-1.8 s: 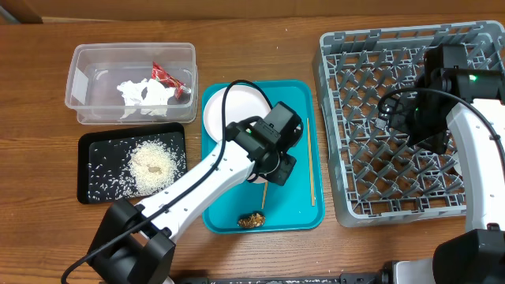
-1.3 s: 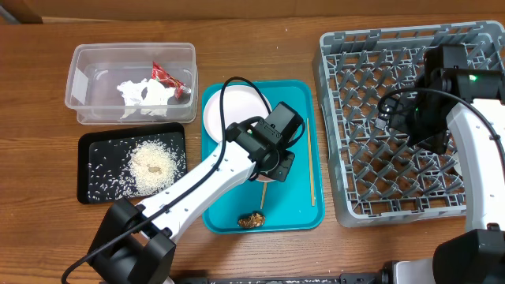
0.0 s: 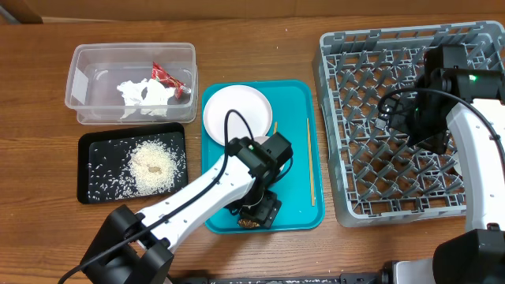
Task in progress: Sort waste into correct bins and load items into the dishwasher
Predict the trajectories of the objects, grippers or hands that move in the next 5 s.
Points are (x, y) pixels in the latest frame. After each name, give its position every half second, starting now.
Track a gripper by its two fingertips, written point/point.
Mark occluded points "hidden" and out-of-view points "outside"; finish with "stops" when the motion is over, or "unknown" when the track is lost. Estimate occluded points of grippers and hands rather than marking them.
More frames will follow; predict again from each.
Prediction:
brown food scrap: (251, 220) hidden hidden hidden hidden hidden (118, 181) (116, 181) hidden hidden hidden
robot's left gripper: (234, 210)/(265, 224) (232, 218)/(254, 227) (242, 225)/(242, 225) (218, 193)/(218, 193) (135, 166)/(135, 166) (114, 174)/(115, 174) (112, 182)/(121, 174) (128, 157)/(139, 148) (169, 183)/(198, 177) (148, 195)/(179, 189) (117, 198)/(162, 182)
robot's right gripper: (377, 127)/(417, 144) (377, 128)/(417, 145) (377, 128)/(417, 145) (377, 128)/(417, 145) (377, 128)/(417, 145) (377, 128)/(417, 145) (377, 129)/(417, 145) (377, 128)/(417, 145) (377, 126)/(417, 143) (344, 115)/(382, 123) (286, 130)/(323, 127)

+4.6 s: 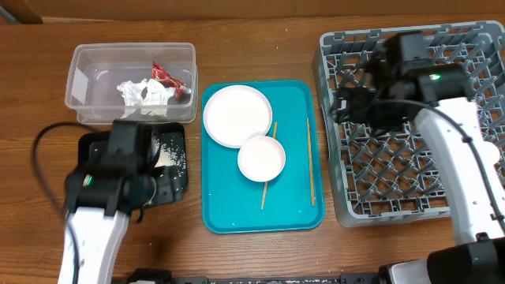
small pink bowl: (261, 159) (261, 159) (261, 159) (261, 159) (261, 159) (268, 155) (284, 126) (355, 57) (439, 17) (460, 31) (431, 44)
robot's left gripper: (139, 196)/(175, 187) (114, 199)/(158, 182) (106, 200)/(149, 178) (114, 193)/(155, 171) (117, 192)/(157, 170) (120, 192)/(160, 171) stops
robot's right gripper: (330, 115)/(369, 120) (278, 136)/(316, 132) (277, 147)/(306, 146) (273, 154)/(300, 153) (276, 163)/(296, 162) (290, 166)/(290, 166) (305, 134)/(306, 134) (397, 61)/(398, 61) (488, 26)/(489, 26) (460, 57)/(460, 57) (437, 66)/(438, 66)

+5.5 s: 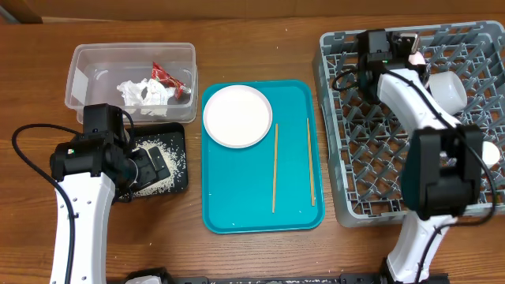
small pink bowl: (410, 68) hidden (402, 79) (402, 79) (402, 79) (402, 79) hidden hidden hidden hidden (403, 79)
pink plate: (238, 116) (238, 116) (238, 116) (238, 116) (238, 116) (241, 121) (282, 104) (348, 68) (413, 33) (374, 68) (372, 71)
robot's right gripper: (405, 77)/(430, 80) (337, 68)/(367, 73) (273, 102)/(299, 102) (266, 115)/(281, 114) (271, 118)/(279, 118) (275, 122)/(278, 122) (281, 120)/(282, 120) (378, 36)/(378, 37) (432, 59)/(433, 59) (403, 82)/(404, 82) (364, 86)/(390, 95)

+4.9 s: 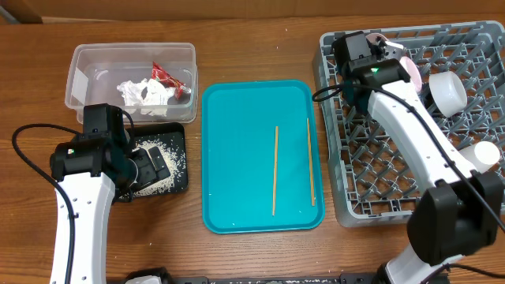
wooden chopstick: (310, 162) (310, 162) (310, 162) (310, 162) (309, 162) (307, 162) (306, 163) (306, 163) (312, 156) (342, 118) (351, 114)
robot's right gripper: (366, 88)/(392, 96) (325, 105)/(353, 113) (305, 158)/(330, 161) (297, 172)/(321, 173) (294, 178)/(316, 178) (298, 185)/(315, 184) (303, 186)/(310, 185) (306, 186)/(308, 186) (311, 191)/(311, 191) (336, 133)/(336, 133) (356, 143)/(356, 143)

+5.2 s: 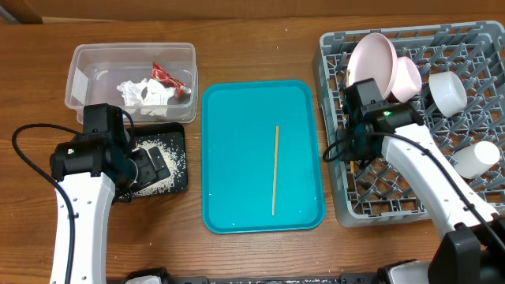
wooden chopstick: (275, 170) (275, 170) (275, 170) (277, 171) (282, 174) (286, 176) (301, 170) (323, 157) (345, 144) (347, 147) hidden
robot's right gripper: (351, 152)/(352, 152) (345, 156)/(356, 155) (339, 122)/(351, 121) (275, 145)/(290, 142) (272, 170)/(287, 169) (282, 173)/(283, 173) (306, 149)/(306, 149) (350, 128)/(350, 128) (351, 138)/(351, 138) (346, 140)/(354, 139) (337, 141)/(376, 139)

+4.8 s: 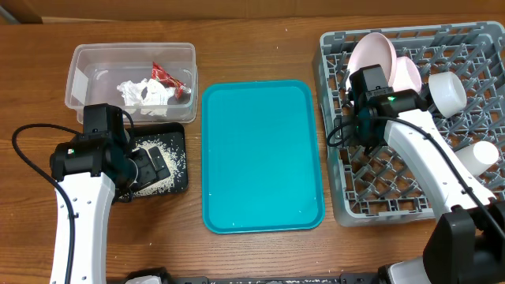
robot's left gripper: (122, 192)/(162, 172) (123, 192)/(162, 172) (120, 192)/(159, 171) (120, 191)/(159, 171) (120, 191)/(159, 171) (119, 191)/(159, 170) (127, 170)/(166, 152) (136, 191)/(176, 177) (127, 191)/(170, 179) (118, 192)/(162, 179) (119, 194)/(163, 181)
robot's right gripper: (340, 139)/(373, 137) (337, 143)/(370, 141) (337, 123)/(339, 123) (321, 167)/(324, 167) (329, 170)/(332, 170) (330, 171)/(334, 171) (330, 132)/(344, 133) (348, 123)/(382, 132) (366, 135)/(403, 142) (368, 153)/(410, 159) (368, 152)/(410, 159)

